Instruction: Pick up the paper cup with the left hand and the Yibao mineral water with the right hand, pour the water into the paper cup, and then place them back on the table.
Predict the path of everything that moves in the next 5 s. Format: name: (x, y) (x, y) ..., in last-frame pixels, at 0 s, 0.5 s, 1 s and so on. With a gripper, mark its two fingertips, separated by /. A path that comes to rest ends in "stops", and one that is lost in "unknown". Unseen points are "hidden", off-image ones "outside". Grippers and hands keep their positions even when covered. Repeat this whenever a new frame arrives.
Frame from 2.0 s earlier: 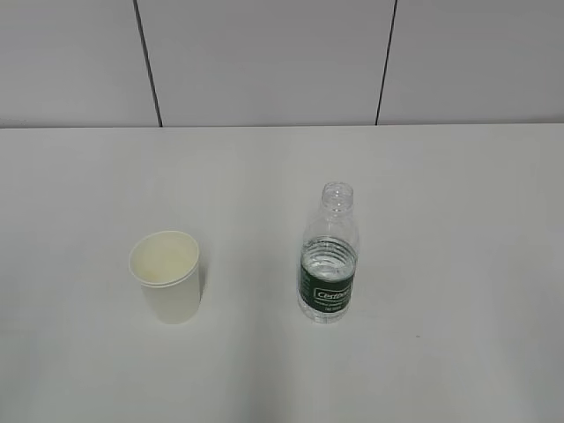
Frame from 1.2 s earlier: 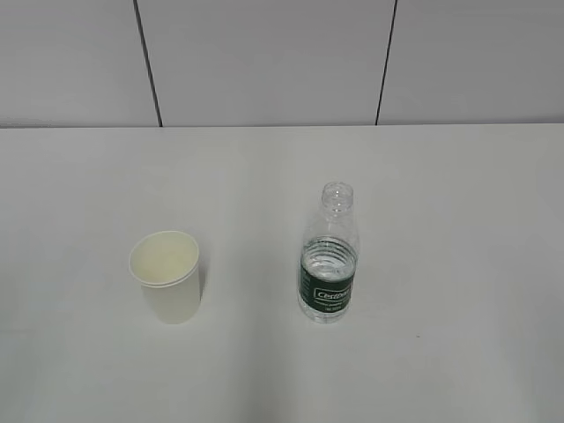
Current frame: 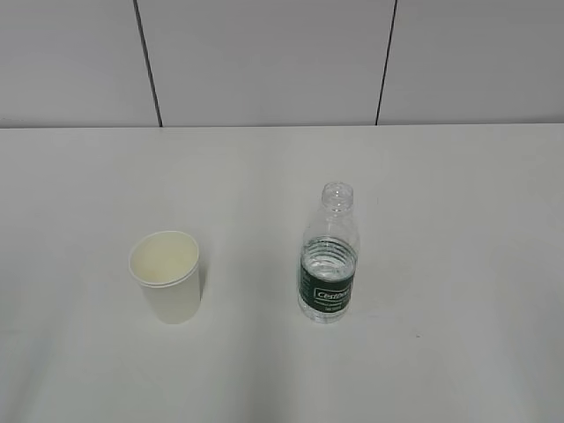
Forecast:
robot's left gripper: outside outside outside outside outside/(21, 173) (19, 224)/(65, 232) (30, 277)/(71, 286) (56, 324)/(91, 337) (77, 330)/(109, 348) (105, 325)/(131, 349) (126, 291)/(153, 323)

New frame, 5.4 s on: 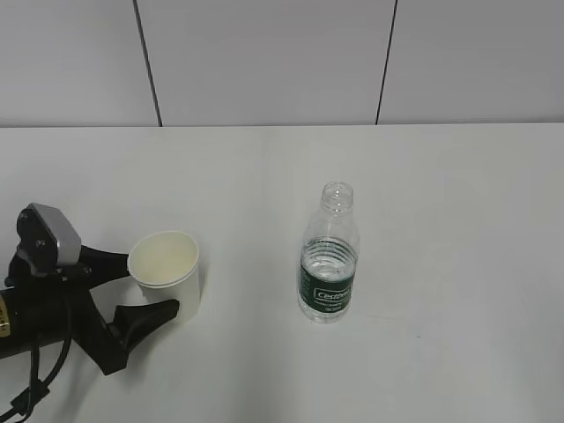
white paper cup: (167, 276) (173, 275) (172, 273) (173, 275) (187, 294) (194, 299) (196, 310) (196, 308) (197, 315) stops
robot's left gripper: (146, 270)/(171, 304) (164, 260)/(190, 293) (162, 265)/(188, 296) (167, 270)/(188, 298) (185, 293)/(199, 327) (193, 289)/(204, 328) (197, 300)/(204, 342) (196, 297)/(204, 338) (197, 303)/(204, 345) stops

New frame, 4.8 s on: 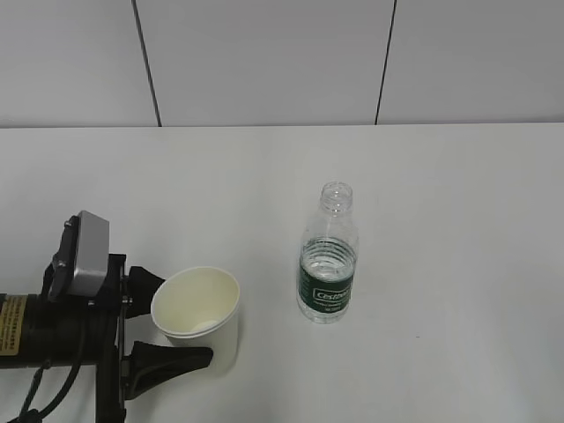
white paper cup: (197, 319) (197, 314) (196, 312) (196, 310) (196, 310) (196, 310) (193, 296) (191, 288) (190, 286) stops
robot's left gripper: (198, 307)/(204, 351) (198, 303)/(204, 346) (197, 300)/(204, 342) (197, 300)/(204, 341) (197, 300)/(204, 341) (197, 299)/(204, 341) (192, 286)/(204, 323) (190, 280)/(203, 316) (189, 276)/(202, 311) stops
robot's right gripper: outside outside outside (562, 180)/outside (492, 186)/(544, 171) (423, 217)/(461, 191) (388, 254)/(418, 227) (373, 299)/(396, 263) (361, 304)/(382, 264) (337, 307)/(358, 269) (330, 297)/(350, 258)

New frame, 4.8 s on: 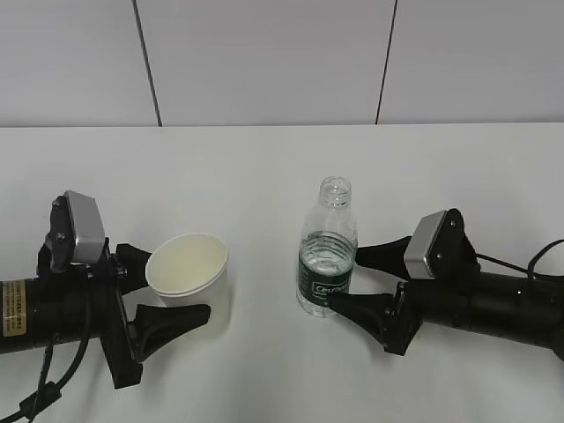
white paper cup: (189, 283) (188, 280) (188, 279) (188, 279) (188, 279) (188, 279) (195, 282) (208, 287) (217, 293) (218, 293) (227, 289)
clear water bottle with green label: (327, 251) (327, 249) (327, 248) (327, 246) (328, 244) (328, 242) (328, 241) (327, 237) (325, 226) (328, 214) (333, 216)
robot's left gripper: (188, 275)/(202, 309) (187, 273)/(201, 306) (187, 272)/(201, 305) (187, 272)/(201, 305) (187, 272)/(201, 305) (187, 272)/(201, 305) (195, 277)/(209, 311) (208, 280)/(223, 315) (216, 286)/(230, 322) (216, 286)/(230, 322) (227, 275)/(242, 311)
robot's right gripper: (334, 296)/(355, 258) (321, 298)/(340, 258) (312, 291)/(335, 256) (312, 290)/(334, 256) (309, 282)/(331, 248) (312, 279)/(329, 252) (313, 277)/(328, 253) (314, 274)/(328, 253) (312, 262)/(324, 238) (318, 251)/(329, 225) (322, 257)/(332, 231)

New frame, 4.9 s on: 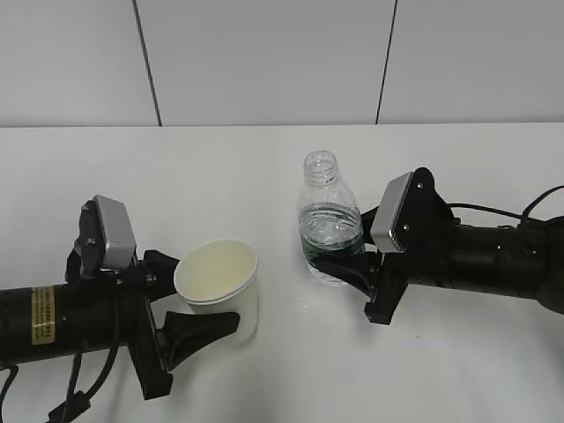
white paper cup: (218, 290) (258, 286) (258, 297) (265, 293) (267, 294) (267, 296) (267, 296) (267, 298) (269, 300) (271, 301) (273, 305)
clear water bottle with green label: (330, 220) (340, 202) (338, 202) (335, 194) (331, 185) (329, 187) (328, 191) (327, 195) (325, 197) stops
robot's left gripper: (216, 282)/(231, 317) (256, 277)/(270, 316) (253, 290)/(268, 327) (263, 280)/(277, 317) (263, 285)/(276, 323) (263, 286)/(276, 323) (263, 286)/(276, 323) (264, 289)/(277, 328) (265, 290)/(277, 329) (270, 291)/(281, 332) (271, 295)/(281, 336)
robot's right gripper: (321, 257)/(332, 231) (330, 236)/(344, 213) (331, 237)/(344, 212) (330, 231)/(342, 205) (327, 208)/(337, 180) (328, 209)/(336, 179) (332, 204)/(338, 174) (333, 203)/(337, 173) (331, 197)/(335, 167) stops

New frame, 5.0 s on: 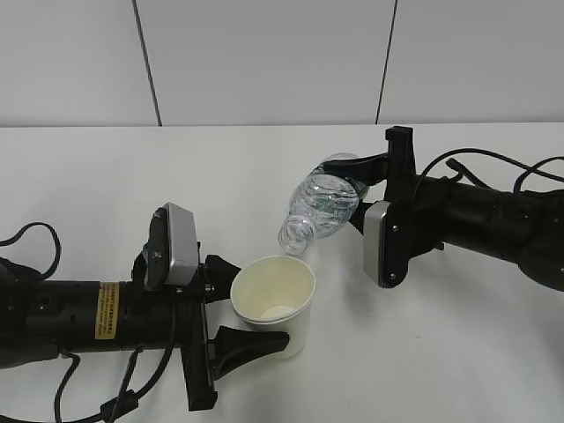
white paper cup: (273, 305) (273, 305) (273, 305) (275, 316) (276, 322) stops
robot's left gripper: (271, 295)/(281, 336) (271, 294)/(281, 336) (271, 294)/(281, 336) (274, 305)/(282, 347) (275, 312)/(282, 357) stops
robot's right gripper: (333, 196)/(333, 167) (333, 195)/(332, 168) (334, 194)/(331, 168) (331, 187)/(329, 160) stops

